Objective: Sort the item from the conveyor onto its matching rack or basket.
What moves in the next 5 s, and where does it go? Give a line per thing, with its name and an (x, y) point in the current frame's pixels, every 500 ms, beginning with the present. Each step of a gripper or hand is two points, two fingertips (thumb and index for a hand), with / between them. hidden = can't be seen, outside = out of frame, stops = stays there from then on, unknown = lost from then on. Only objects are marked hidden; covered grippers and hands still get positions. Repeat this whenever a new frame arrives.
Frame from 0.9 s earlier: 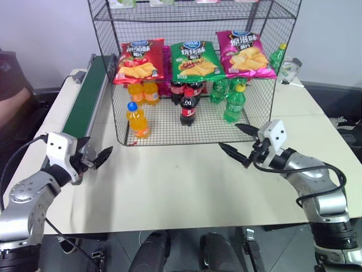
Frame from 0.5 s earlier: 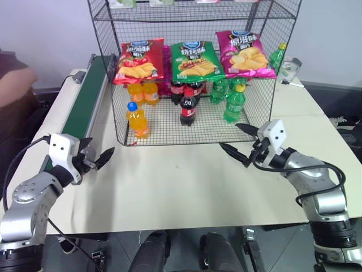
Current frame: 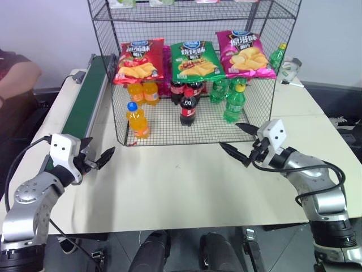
orange soda bottle with blue cap: (137, 121) (120, 111) (102, 101) (67, 74) (76, 68) (84, 63) (78, 74) (72, 84) (66, 96) (58, 111) (49, 127)
left gripper: (93, 137)/(115, 147) (93, 137)/(116, 146) (94, 136)/(117, 145) (94, 135)/(117, 144) (72, 135)/(97, 140) (53, 134)/(80, 136) (46, 133)/(75, 134) (40, 131)/(71, 132) (32, 129)/(64, 128) (30, 128)/(63, 127) (30, 127)/(61, 124)
right gripper: (219, 142)/(235, 124) (219, 141)/(235, 123) (218, 141)/(235, 122) (218, 141)/(235, 122) (211, 141)/(228, 122) (205, 140)/(222, 122) (202, 140)/(218, 122) (200, 140)/(215, 122) (197, 141)/(212, 123) stops
human hand: outside outside outside (37, 52)/(48, 47) (54, 48)/(66, 45) (59, 44)/(75, 37) outside outside outside outside outside

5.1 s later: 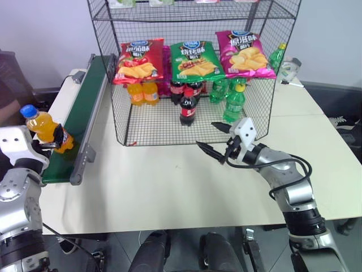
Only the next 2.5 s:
orange soda bottle with blue cap: (48, 130) (66, 121) (93, 105) (117, 111) (141, 117) (145, 119)
left gripper: (31, 127)/(60, 124) (51, 114)/(81, 112) (75, 97)/(107, 99) (102, 103)/(128, 103) (130, 109)/(149, 108) (131, 108)/(154, 106)

